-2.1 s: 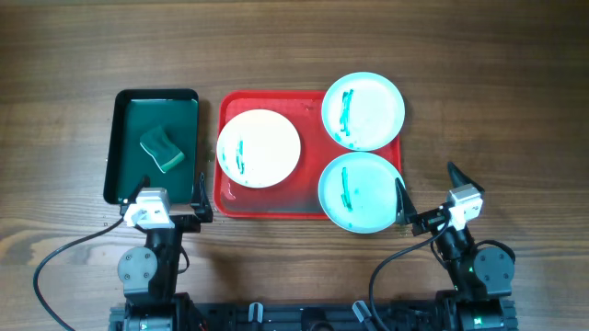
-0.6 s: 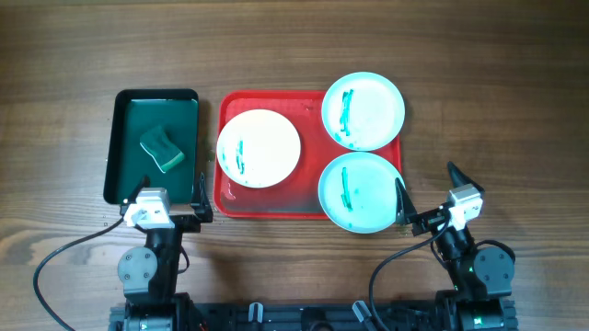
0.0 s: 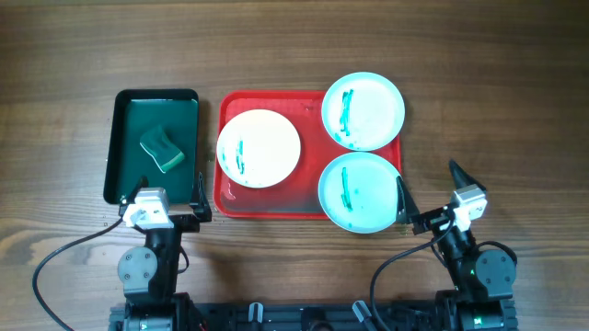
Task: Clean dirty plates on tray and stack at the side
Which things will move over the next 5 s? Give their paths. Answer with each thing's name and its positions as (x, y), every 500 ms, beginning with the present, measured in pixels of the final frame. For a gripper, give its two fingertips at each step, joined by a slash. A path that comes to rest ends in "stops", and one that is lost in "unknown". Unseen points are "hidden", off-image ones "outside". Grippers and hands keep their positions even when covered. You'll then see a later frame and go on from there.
green sponge: (162, 149) (162, 149) (162, 149) (162, 149) (162, 149) (162, 149) (162, 149) (162, 149) (162, 149) (163, 150) (178, 135)
robot's left gripper: (147, 176)/(196, 173) (155, 165)/(204, 166) (152, 139)/(201, 131) (161, 131)/(205, 118) (152, 130)/(195, 115) (150, 134)/(194, 118) (164, 131)/(171, 128) (151, 144)/(169, 137) (159, 146)/(168, 142) (164, 148)/(165, 148) (171, 147)/(171, 147)
robot's right gripper: (399, 177)/(448, 162) (400, 160)/(449, 139) (380, 113)/(421, 99) (354, 100)/(385, 99) (291, 134)/(313, 133) (292, 143)/(301, 145) (295, 145)/(295, 145) stops

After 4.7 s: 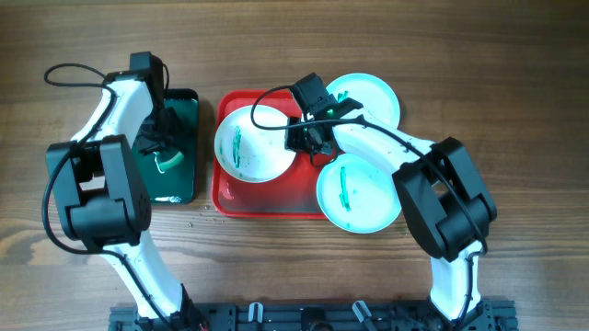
green sponge: (164, 151) (188, 124) (243, 138) (250, 149) (251, 148) (256, 154) (261, 146) (249, 162) (274, 143) (264, 154) (260, 154)
robot's left gripper: (164, 149)/(165, 149) (185, 122)/(185, 121) (244, 134)/(244, 134) (258, 147)/(258, 147) (276, 133)/(276, 133) (261, 163)/(261, 163) (270, 135)/(270, 135) (242, 162)/(242, 162) (287, 140)/(287, 140) (243, 139)/(243, 139) (284, 159)/(285, 160)

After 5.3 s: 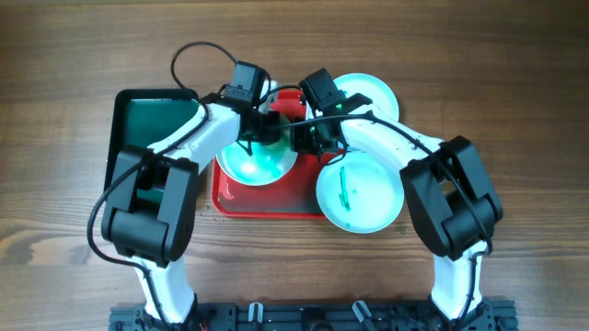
green sponge: (272, 133) (225, 122) (189, 118) (183, 118) (183, 119) stops
white plate: (257, 147) (267, 149) (283, 132) (287, 102) (291, 92) (315, 94) (355, 98) (447, 122) (465, 140) stops
robot's left gripper: (271, 131)/(271, 131) (224, 114)/(224, 114) (177, 105)/(177, 105) (177, 106)/(177, 106) (177, 107)/(177, 107) (177, 108)/(177, 108) stops
robot's right gripper: (296, 146)/(297, 146) (303, 150)/(304, 150) (326, 123)/(327, 123) (319, 108)/(319, 108) (310, 97)/(311, 96) (299, 118)/(300, 118) (375, 95)/(376, 95) (510, 130)/(510, 130) (497, 171)/(501, 175) (435, 153)/(445, 157) (395, 189)/(407, 192)

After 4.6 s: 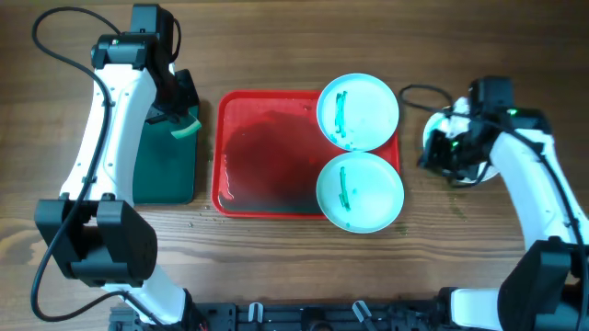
green sponge: (185, 122) (185, 123) (185, 124) (186, 123) (190, 118) (223, 109) (250, 132) (260, 148) (263, 157) (250, 151) (265, 145)
light blue plate: (360, 192) (351, 182) (342, 171) (328, 160) (280, 147) (278, 151) (276, 152) (274, 150) (273, 149) (270, 152) (275, 147)
robot's left gripper: (179, 111)/(179, 111) (179, 112)/(179, 112) (179, 112)/(179, 112) (180, 112)/(180, 112) (185, 105)/(185, 105) (224, 98)/(224, 98) (255, 124)/(255, 124) (272, 147)/(272, 147) (265, 150)/(265, 150) (243, 145)/(243, 145) (274, 142)/(274, 142)
robot's right gripper: (418, 164)/(430, 169) (395, 187)/(407, 190) (400, 194)/(401, 194) (362, 158)/(363, 158) (317, 153)/(319, 154) (314, 155)/(322, 157) (313, 158)/(314, 158) (313, 158)/(314, 158) (311, 156)/(311, 156) (309, 156)/(309, 156) (313, 154)/(313, 154)

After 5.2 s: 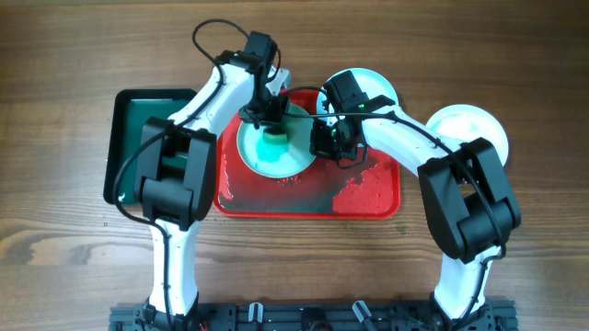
green sponge: (274, 134) (255, 150) (248, 151) (241, 152) (236, 139) (230, 122) (230, 110) (234, 109) stops
light blue plate: (278, 140) (269, 154) (267, 154) (265, 154) (264, 152) (262, 148) (266, 149) (312, 126) (324, 118) (326, 146) (372, 120)
robot's left gripper: (277, 122)/(277, 122) (254, 143)/(254, 143) (292, 135)/(292, 135) (236, 136)/(237, 136) (283, 137)/(283, 137) (237, 107)/(237, 107) (226, 99)/(226, 99) (232, 100)/(232, 99) stops
robot's right gripper: (314, 152)/(314, 152) (308, 155)/(308, 155) (308, 154)/(309, 154) (305, 152)/(305, 152) (308, 150)/(308, 150) (305, 145)/(308, 146) (305, 153)/(305, 153) (360, 127)/(360, 127) (351, 116)/(352, 116) (349, 130)/(349, 130) (440, 116)/(441, 116)

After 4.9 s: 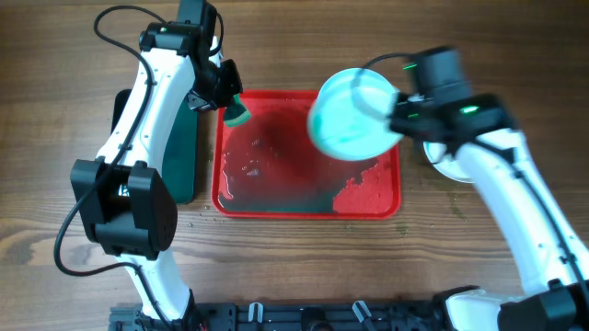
green sponge: (236, 111) (236, 111) (236, 111) (236, 111) (236, 111) (236, 111) (236, 111) (248, 129) (260, 159) (265, 143) (281, 152)
light blue plate: (356, 116) (434, 134) (466, 142) stops
light blue plate: (358, 107) (358, 107) (358, 107) (350, 115) (330, 131) (317, 142) (311, 150) (286, 146) (274, 149) stops
robot's left gripper: (232, 101)/(232, 101) (232, 101)/(232, 101) (232, 101)/(232, 101) (232, 101)/(232, 101) (232, 101)/(232, 101) (232, 101)/(232, 101) (232, 100)/(232, 100) (241, 112)/(241, 112) (257, 148)/(257, 148) (274, 131)/(275, 131) (272, 151)/(272, 151)
robot's right gripper: (407, 117)/(407, 117) (515, 149)/(515, 149) (459, 114)/(474, 126) (386, 136)/(392, 138) (337, 150)/(361, 150) (337, 128)/(357, 122) (349, 150)/(350, 150) (312, 149)/(312, 149) stops

